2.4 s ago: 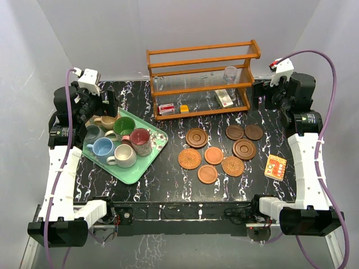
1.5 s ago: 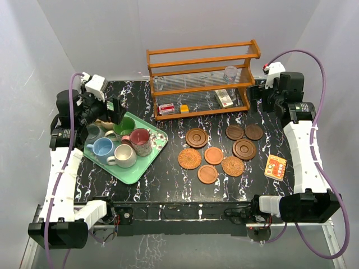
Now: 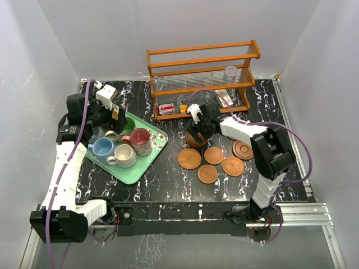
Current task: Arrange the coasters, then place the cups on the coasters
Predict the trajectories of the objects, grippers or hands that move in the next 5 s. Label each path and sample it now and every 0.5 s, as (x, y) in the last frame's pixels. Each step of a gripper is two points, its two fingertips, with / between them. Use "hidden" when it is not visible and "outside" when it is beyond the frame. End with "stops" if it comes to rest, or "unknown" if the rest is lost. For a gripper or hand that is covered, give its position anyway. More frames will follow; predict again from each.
brown ringed wooden coaster: (244, 149) (244, 149) (244, 149) (244, 149) (244, 149) (244, 149) (244, 149) (235, 150) (225, 150) (218, 144) (214, 138)
woven rattan coaster: (190, 159) (190, 159) (190, 159) (190, 159) (190, 159) (190, 159) (190, 159) (189, 159) (184, 159) (181, 160) (179, 160)
small light wooden coaster: (214, 155) (214, 155) (214, 155) (214, 155) (214, 155) (214, 155) (214, 155) (211, 156) (205, 156) (202, 156) (201, 156)
robot's right gripper: (197, 141)/(208, 130) (196, 139)/(206, 130) (190, 136)/(199, 128) (196, 136)/(206, 127) (239, 137)/(252, 132) (248, 149)/(260, 143) (247, 150)/(257, 146) (238, 149)/(246, 145) (225, 148)/(232, 143) (216, 141)/(222, 136) (213, 133)/(219, 128)

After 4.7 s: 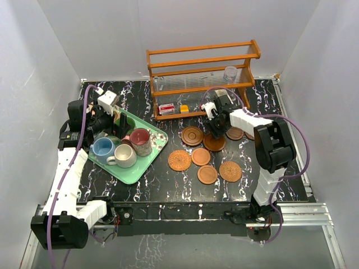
brown ringed wooden coaster: (214, 141) (213, 135) stops
small light wooden coaster: (201, 156) (201, 156) (201, 156) (201, 156) (201, 156) (201, 156) (201, 156) (201, 156) (208, 157) (219, 158) (228, 157)
robot's right gripper: (214, 138)/(220, 133) (214, 131)/(220, 126) (216, 130)/(222, 125) (216, 130)/(221, 125) (215, 130)/(221, 125) (215, 133)/(223, 127) (222, 152)/(231, 142) (204, 159)/(209, 150) (204, 156)/(208, 149) (226, 157)/(230, 151) (230, 154)/(235, 147)

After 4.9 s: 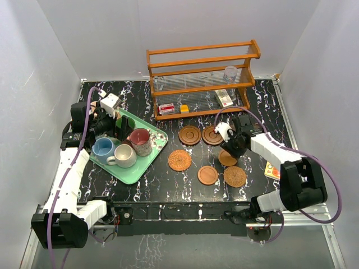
small light wooden coaster: (228, 157) (228, 157) (228, 157) (228, 157) (228, 157) (228, 157) (231, 157) (242, 155) (249, 154) (253, 154) (255, 154)
small light wooden coaster: (208, 175) (208, 175) (208, 175) (208, 174) (208, 170) (208, 170) (212, 160) (223, 157) (230, 154) (233, 151) (235, 151)
robot's right gripper: (233, 156)/(238, 150) (214, 161)/(218, 152) (209, 171)/(212, 162) (209, 165)/(212, 156) (209, 163)/(213, 155) (210, 163)/(213, 155) (217, 155)/(221, 148) (229, 152)/(233, 146) (239, 150)/(244, 144) (242, 148)/(247, 143) (241, 152)/(245, 146)

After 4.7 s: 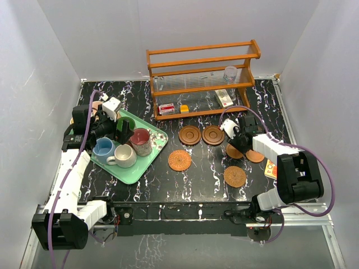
robot's right gripper: (242, 149)/(247, 143) (239, 153)/(244, 147) (242, 156)/(247, 150) (241, 152)/(246, 146) (253, 152)/(260, 147) (256, 149)/(263, 145) (257, 146)/(264, 142) (257, 144)/(264, 140) (253, 143)/(261, 139) (240, 147)/(247, 142) (242, 150)/(249, 146)

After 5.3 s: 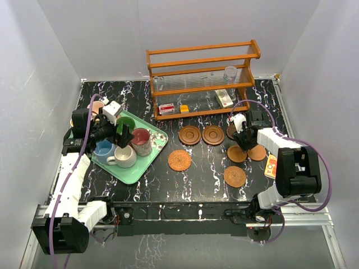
woven rattan coaster: (234, 177) (234, 177) (234, 177) (234, 177) (234, 177) (234, 177) (234, 177) (234, 177) (234, 177) (234, 176) (222, 168)
robot's left gripper: (119, 124)/(134, 136) (119, 125)/(134, 136) (119, 125)/(135, 137) (119, 126)/(134, 137) (119, 126)/(135, 137) (119, 126)/(135, 137) (120, 127)/(135, 138) (123, 125)/(137, 137) (126, 122)/(140, 134) stops
robot's right gripper: (244, 149)/(251, 145) (244, 149)/(251, 145) (245, 150)/(252, 145) (245, 153)/(252, 148) (254, 151)/(262, 148) (260, 152)/(268, 149) (260, 152)/(268, 149) (252, 148)/(261, 143) (237, 174)/(242, 164) (231, 174)/(235, 164) (218, 166)/(222, 158)

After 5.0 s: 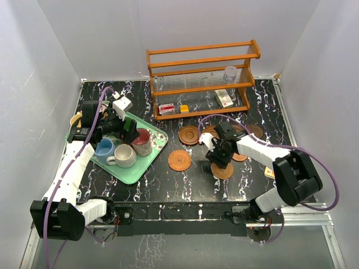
woven rattan coaster: (222, 169) (213, 158) (215, 154) stops
robot's left gripper: (126, 122)/(140, 134) (125, 122)/(140, 134) (125, 123)/(139, 135) (125, 124)/(139, 136) (125, 124)/(139, 136) (125, 124)/(139, 136) (127, 124)/(140, 137) (159, 128)/(167, 146) (177, 148)/(180, 166) (178, 145)/(182, 163) (184, 141)/(188, 159)
robot's right gripper: (219, 166)/(223, 158) (210, 156)/(215, 149) (213, 152)/(218, 145) (213, 152)/(217, 145) (214, 153)/(218, 145) (214, 153)/(219, 145) (214, 147)/(220, 139) (236, 135)/(246, 130) (245, 133)/(261, 128) stops

